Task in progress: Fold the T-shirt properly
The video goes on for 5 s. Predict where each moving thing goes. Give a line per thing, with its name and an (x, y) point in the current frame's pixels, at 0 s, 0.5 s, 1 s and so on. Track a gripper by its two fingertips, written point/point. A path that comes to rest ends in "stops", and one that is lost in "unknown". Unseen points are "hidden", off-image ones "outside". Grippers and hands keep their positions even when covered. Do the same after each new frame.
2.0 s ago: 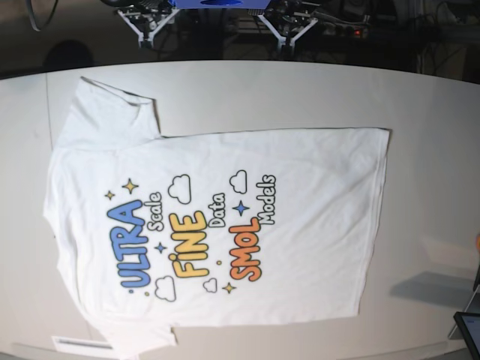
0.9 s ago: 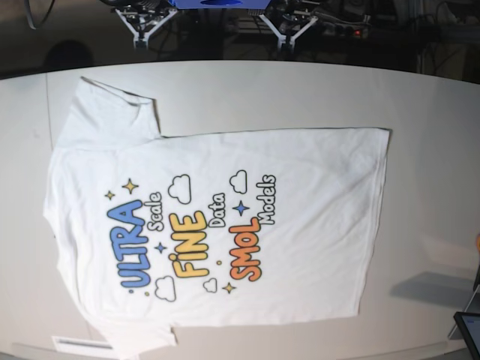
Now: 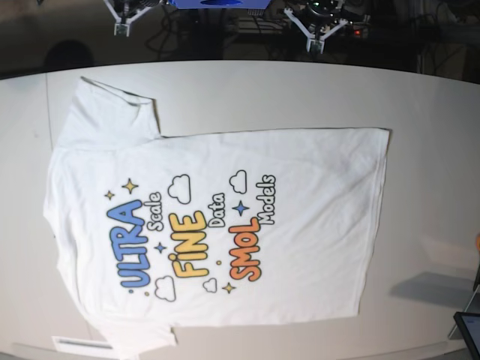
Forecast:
robot's left gripper: (306, 31)/(306, 31) (311, 28)/(311, 28) (336, 25)/(336, 25) (343, 44)/(343, 44) (386, 86)/(385, 86) (403, 103)/(403, 103) (402, 104)/(402, 104) (403, 106)/(402, 106) (401, 98)/(401, 98) stops
robot's right gripper: (135, 14)/(132, 13) (101, 12)/(97, 11) (78, 7)/(74, 5) (27, 22)/(23, 20) (12, 77)/(7, 75) (41, 111)/(34, 109) (40, 89)/(14, 82) (76, 89)/(48, 85) (86, 89)/(58, 86) (87, 97)/(63, 90) (91, 96)/(68, 90)

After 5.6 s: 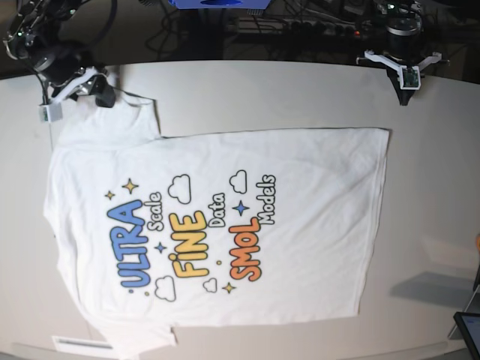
white printed T-shirt: (209, 221) (209, 221) (209, 221) (209, 221) (209, 221) (210, 218) (211, 216) (213, 215) (218, 215) (220, 222) (222, 230)
robot's left gripper: (402, 98)/(401, 98) (398, 112)/(385, 113) (400, 113)/(383, 120) (400, 123)/(384, 132) (382, 135)/(366, 143) (369, 137)/(368, 138) (376, 133)/(375, 133) (387, 135)/(386, 135) (397, 138)/(396, 139) (394, 154)/(394, 154) (398, 167)/(398, 168)
robot's right gripper: (110, 100)/(96, 99) (103, 95)/(102, 95) (103, 95)/(102, 95) (103, 95)/(102, 95) (103, 95)/(102, 95) (111, 96)/(110, 96) (96, 95)/(95, 95) (82, 106)/(81, 106) (72, 135)/(71, 135) (79, 165)/(78, 165) (84, 188)/(83, 188)

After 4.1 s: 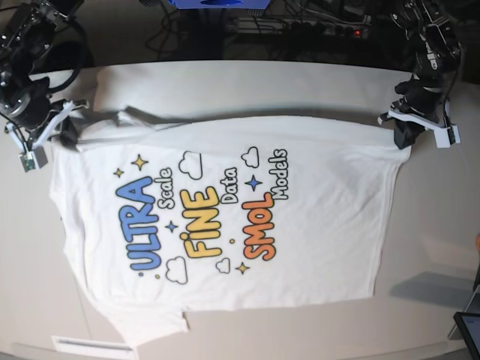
white printed T-shirt: (219, 215) (221, 223) (222, 232) (224, 236) (225, 239) (225, 239) (225, 239) (225, 239) (225, 239) (226, 238) (228, 236)
robot's left gripper: (395, 142)/(394, 142) (397, 157)/(396, 157) (398, 171)/(397, 171) (398, 181)/(398, 181) (405, 194)/(405, 195) (415, 210)/(404, 222) (422, 203)/(406, 212) (418, 180)/(418, 180) (413, 183)/(413, 183) (388, 180)/(388, 180) (402, 170)/(402, 170)
robot's right gripper: (72, 140)/(71, 140) (83, 174)/(82, 174) (81, 192)/(80, 192) (96, 203)/(95, 204) (107, 214)/(106, 214) (123, 216)/(95, 224) (114, 191)/(85, 207) (120, 162)/(120, 162) (128, 175)/(128, 175) (131, 177)/(131, 178) (126, 172)/(126, 173)

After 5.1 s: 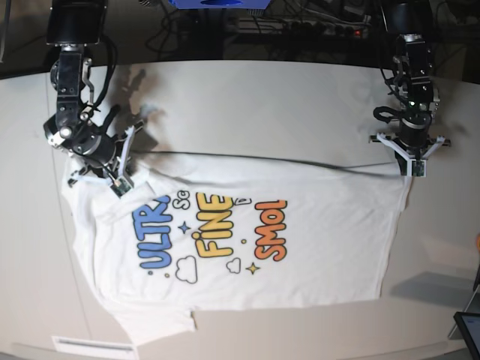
white printed T-shirt: (228, 236) (225, 229) (223, 224) (226, 222) (236, 209) (237, 200) stops
robot's left gripper: (401, 168)/(401, 168) (396, 145)/(396, 145) (421, 169)/(421, 169) (392, 167)/(385, 166) (406, 141)/(399, 140) (406, 128)/(399, 127) (420, 142)/(413, 141) (434, 151)/(426, 150) (430, 150)/(422, 149) stops
robot's right gripper: (126, 172)/(126, 172) (122, 156)/(122, 156) (122, 153)/(122, 153) (122, 153)/(122, 153) (123, 147)/(123, 147) (118, 137)/(118, 137) (108, 143)/(108, 144) (119, 138)/(116, 140) (144, 111)/(124, 128) (153, 126)/(132, 142) (151, 129)/(130, 145)

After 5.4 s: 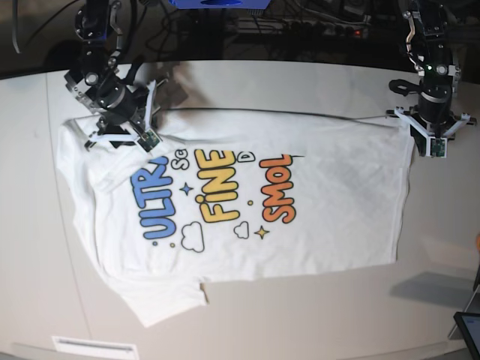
robot's left gripper: (428, 149)/(420, 148) (428, 150)/(420, 149) (429, 146)/(421, 145) (429, 145)/(421, 144) (429, 145)/(421, 144) (425, 144)/(417, 143) (394, 140)/(394, 140) (403, 136)/(403, 136) (405, 134)/(405, 134) (405, 144)/(404, 144) (434, 188)/(434, 188)
robot's right gripper: (149, 132)/(136, 143) (138, 145)/(137, 146) (153, 166)/(152, 167) (165, 173)/(163, 174) (182, 177)/(170, 192) (100, 195)/(83, 205) (105, 154)/(105, 155) (98, 150)/(98, 150) (97, 150)/(96, 151) (88, 164)/(87, 164) (84, 203)/(84, 204)

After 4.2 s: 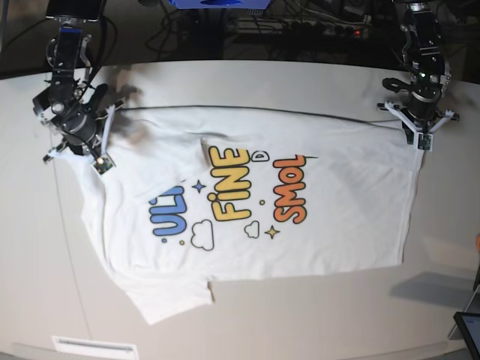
white printed T-shirt: (241, 196) (241, 196) (241, 196) (241, 196) (241, 196) (241, 196) (239, 191) (236, 185) (233, 178) (230, 174) (229, 170)
robot's left gripper: (405, 134)/(405, 134) (405, 153)/(405, 153) (443, 187)/(443, 187) (444, 185)/(444, 185) (442, 184)/(439, 184) (396, 158)/(396, 158) (381, 134)/(381, 134) (381, 119)/(381, 119) (372, 121)/(372, 121) (371, 113)/(371, 112) (377, 111)/(377, 111)
robot's right gripper: (96, 150)/(95, 150) (88, 169)/(87, 169) (82, 207)/(79, 208) (82, 217)/(79, 219) (77, 213)/(74, 215) (96, 162)/(93, 164) (100, 134)/(97, 135) (98, 127)/(95, 128) (84, 120)/(81, 122) (81, 111)/(78, 113) (81, 108)/(78, 110)

